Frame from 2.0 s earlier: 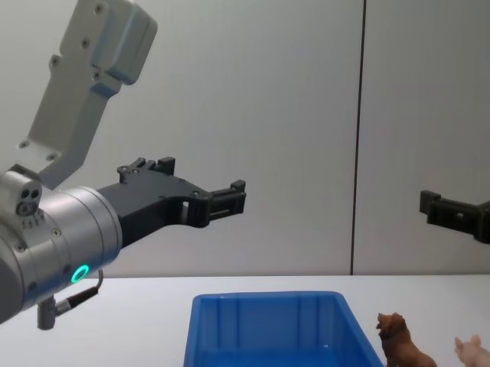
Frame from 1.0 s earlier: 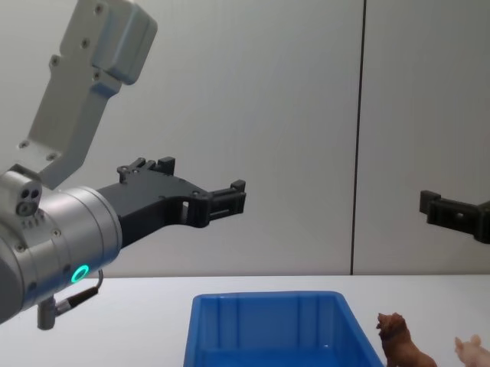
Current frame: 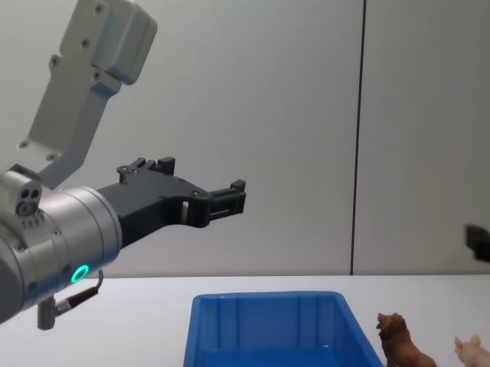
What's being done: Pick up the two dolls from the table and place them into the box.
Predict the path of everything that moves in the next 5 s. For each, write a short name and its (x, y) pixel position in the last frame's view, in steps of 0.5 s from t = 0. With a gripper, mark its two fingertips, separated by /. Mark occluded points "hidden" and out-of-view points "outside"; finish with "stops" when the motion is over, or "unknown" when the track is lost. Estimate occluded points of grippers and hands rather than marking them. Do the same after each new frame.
pink toy pig: (481, 361) (481, 361) (481, 361) (481, 361) (481, 361) (480, 364) (479, 363) (474, 340) (457, 271) (415, 202) (359, 188)
right gripper: (470, 236)/(488, 215) (464, 283)/(488, 261) (453, 329)/(488, 306) (448, 357)/(488, 334) (447, 365)/(488, 346) (456, 365)/(488, 356) (458, 364)/(488, 356) (451, 337)/(481, 329) (429, 260)/(459, 253) (389, 189)/(420, 182) (333, 174)/(361, 168)

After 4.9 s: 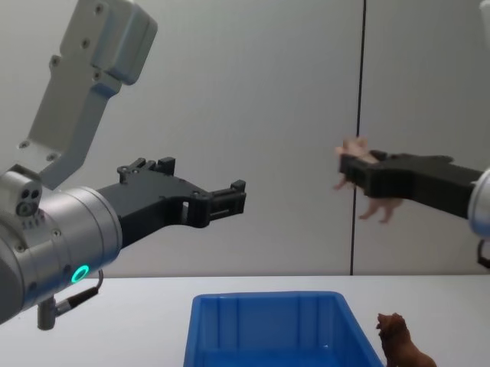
pink toy pig: (370, 180) (315, 222) (253, 365) stops
brown toy lion: (405, 350) (405, 350) (405, 350) (405, 350) (405, 350) (405, 350) (405, 350) (405, 350) (404, 349) (400, 341) (403, 312)
right gripper: (345, 166)/(373, 160) (287, 208)/(315, 203) (256, 278)/(299, 264) (274, 269)/(329, 254) (349, 260)/(408, 247) (410, 323)/(470, 305) (425, 365)/(485, 365) (406, 365)/(462, 365) (391, 365)/(441, 365) (391, 365)/(426, 361) (395, 343)/(422, 333)

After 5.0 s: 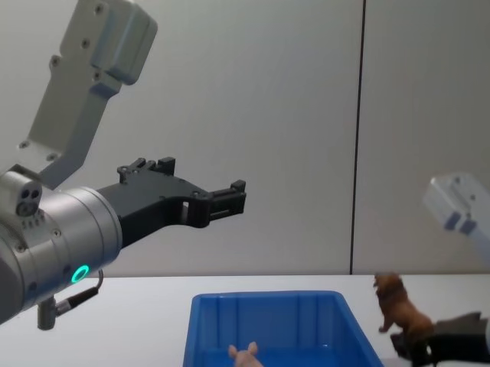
pink toy pig: (249, 364) (249, 364) (249, 364) (241, 362) (230, 365) stops
brown toy lion: (403, 312) (399, 236) (357, 219) (299, 328) (286, 357) stops
left gripper: (240, 195)/(168, 168) (240, 195)/(168, 168) (240, 195)/(168, 168) (240, 195)/(168, 168) (240, 195)/(168, 168) (232, 198)/(161, 171) (222, 202)/(151, 175) (212, 206)/(142, 179) (176, 264)/(105, 237) (135, 336)/(62, 309) (120, 361)/(50, 333)
right gripper: (395, 343)/(422, 333) (388, 267)/(415, 258) (347, 252)/(372, 243) (294, 286)/(326, 273) (259, 320)/(307, 302) (306, 300)/(354, 282) (371, 268)/(416, 252) (437, 236)/(478, 221) outside outside outside

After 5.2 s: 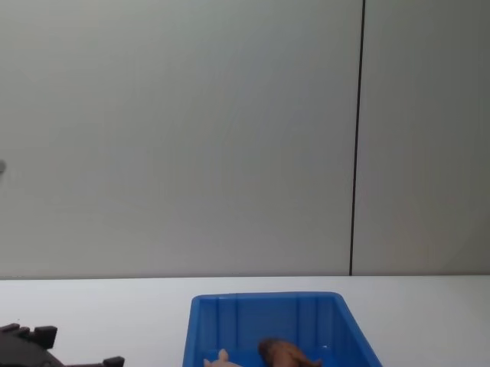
round blue toy: hidden hidden hidden hidden hidden hidden hidden hidden hidden (206, 213) (269, 239)
left gripper: (116, 365)/(48, 338) (127, 365)/(62, 358) (140, 365)/(77, 365) (151, 365)/(92, 365) (147, 365)/(111, 365) (142, 365)/(122, 365) (137, 365)/(117, 365) (153, 319)/(133, 318) (185, 240)/(165, 236) (230, 203)/(211, 198) (296, 227)/(279, 223)

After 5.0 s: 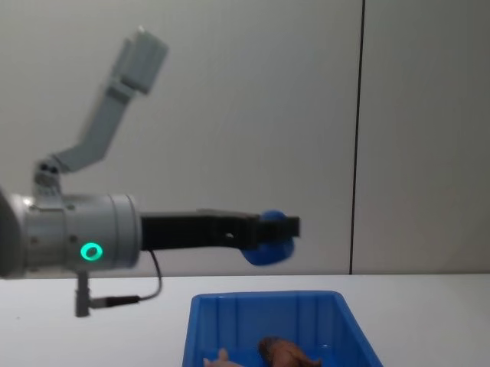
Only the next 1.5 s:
left gripper: (296, 227)/(279, 223) (328, 239)/(291, 233) (302, 205)/(255, 199) (269, 170)/(215, 162)

